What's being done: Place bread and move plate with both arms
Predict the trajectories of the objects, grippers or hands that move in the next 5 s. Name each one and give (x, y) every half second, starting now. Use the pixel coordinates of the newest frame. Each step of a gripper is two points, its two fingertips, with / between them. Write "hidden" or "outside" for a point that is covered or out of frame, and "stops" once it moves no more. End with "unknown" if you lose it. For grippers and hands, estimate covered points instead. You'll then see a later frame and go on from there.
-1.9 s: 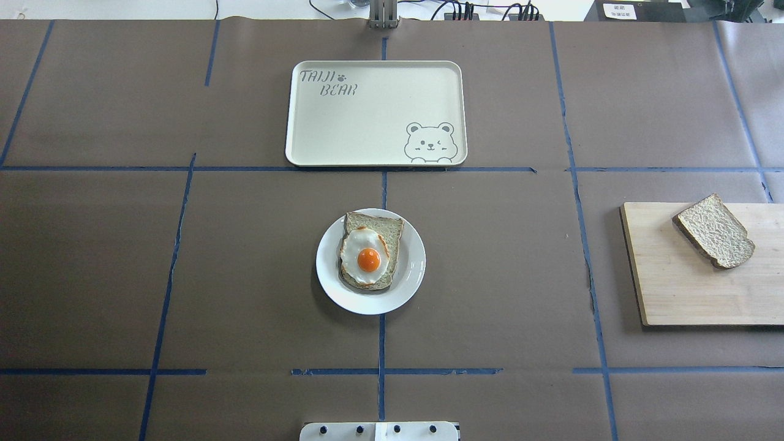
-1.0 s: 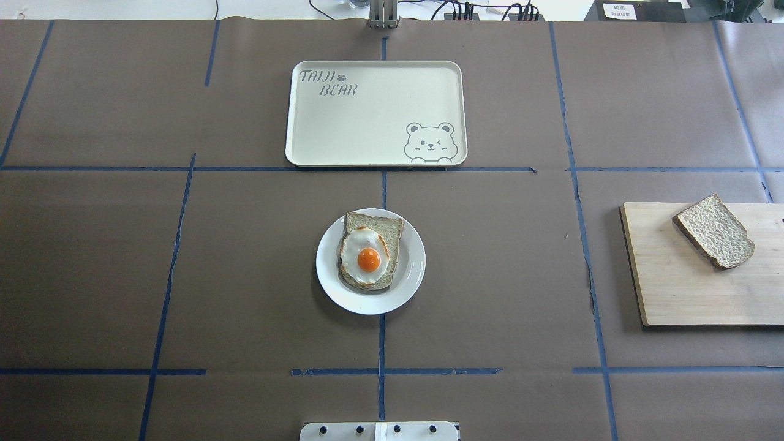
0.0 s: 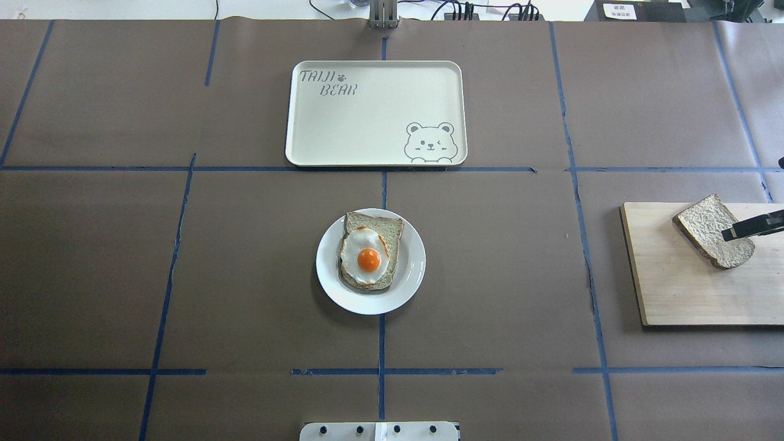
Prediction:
plain bread slice: (714, 232) (714, 232) (714, 232) (713, 232) (713, 232) (713, 232) (713, 232) (710, 233) (698, 232) (676, 218) (632, 198)
robot's right gripper: (707, 226)/(735, 222) (709, 227)/(728, 225) (709, 227)/(727, 224) (714, 226)/(720, 225) (714, 226)/(720, 225) (714, 227)/(721, 226) (715, 227)/(720, 226) (715, 228)/(717, 228) (709, 228)/(711, 228) (695, 210)/(696, 210) (619, 178)/(620, 178)

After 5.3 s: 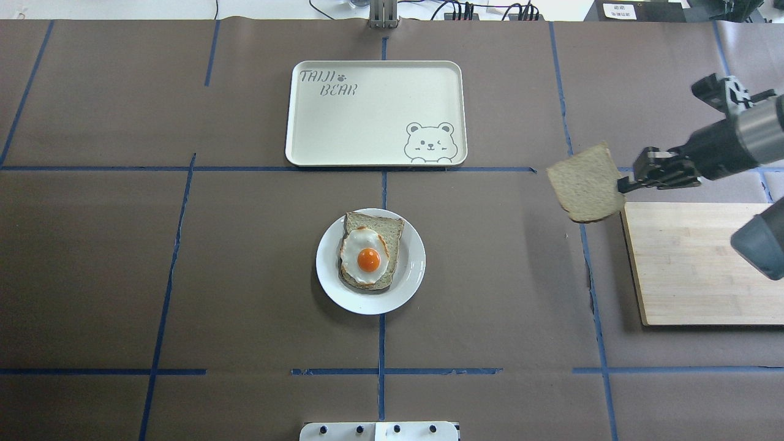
plain bread slice: (586, 183) (418, 193) (368, 222) (364, 242) (367, 255) (369, 260) (372, 254) stops
robot's right gripper: (557, 166)/(558, 167) (437, 187)/(438, 187) (388, 219)/(389, 220) (380, 246)/(381, 246) (386, 260)/(387, 261) (389, 257)/(390, 258) (405, 232)/(424, 241) (462, 185)/(506, 196) (593, 151)/(638, 149) (742, 168)/(783, 152) outside

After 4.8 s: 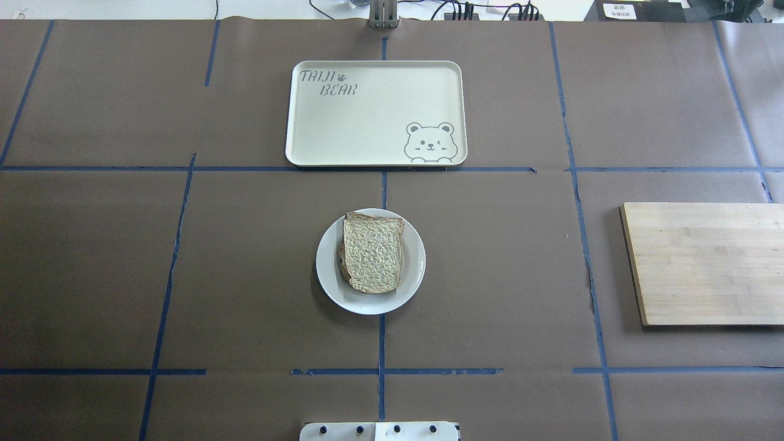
robot's left gripper: outside outside (31, 163)/(67, 168) (124, 195)/(153, 187) (224, 219)/(247, 204) (301, 259)/(322, 244) (311, 268)/(334, 253) (315, 268)/(336, 254) (324, 265)/(342, 253) (329, 263)/(343, 255) (333, 262)/(344, 255)

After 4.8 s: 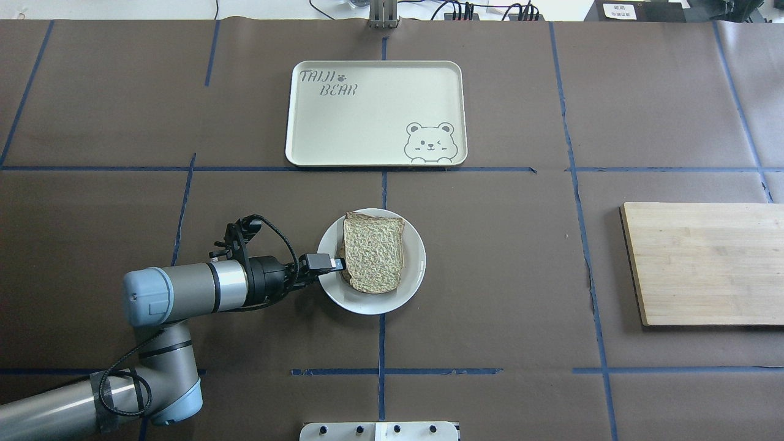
plain bread slice: (372, 254) (379, 252) (384, 248) (383, 214) (376, 152) (379, 96) (386, 81) (381, 87) (378, 89) stops
round white plate: (371, 261) (376, 260) (380, 256) (380, 223) (375, 164) (378, 107) (382, 92) (377, 97) stops
bread slice with fried egg: (371, 251) (376, 250) (380, 247) (379, 215) (373, 157) (374, 103) (379, 88) (375, 93) stops
robot's left gripper: (331, 262)/(344, 254) (339, 259)/(340, 258) (344, 255)/(345, 254) (350, 218)/(350, 217) (341, 163)/(342, 161) (347, 116)/(347, 114) (357, 106)/(358, 104) (351, 111)/(352, 109) (336, 111)/(346, 91) (292, 109)/(312, 78) (222, 119)/(255, 99)

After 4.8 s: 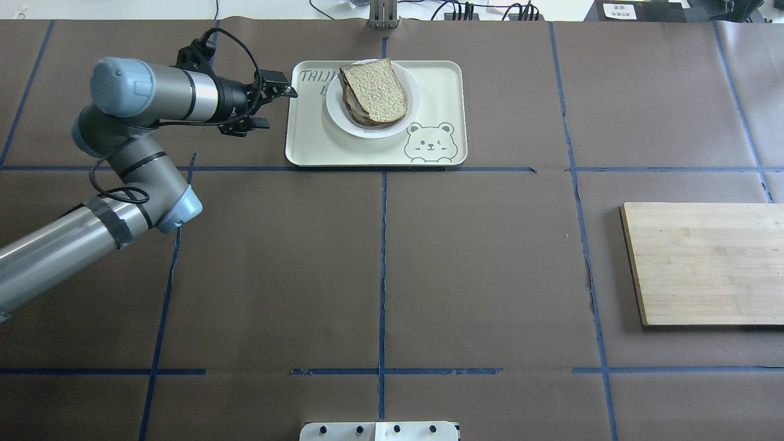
robot's left gripper: (251, 116)/(279, 91) (145, 118)/(183, 113) (7, 103)/(50, 118) outside outside outside outside stops

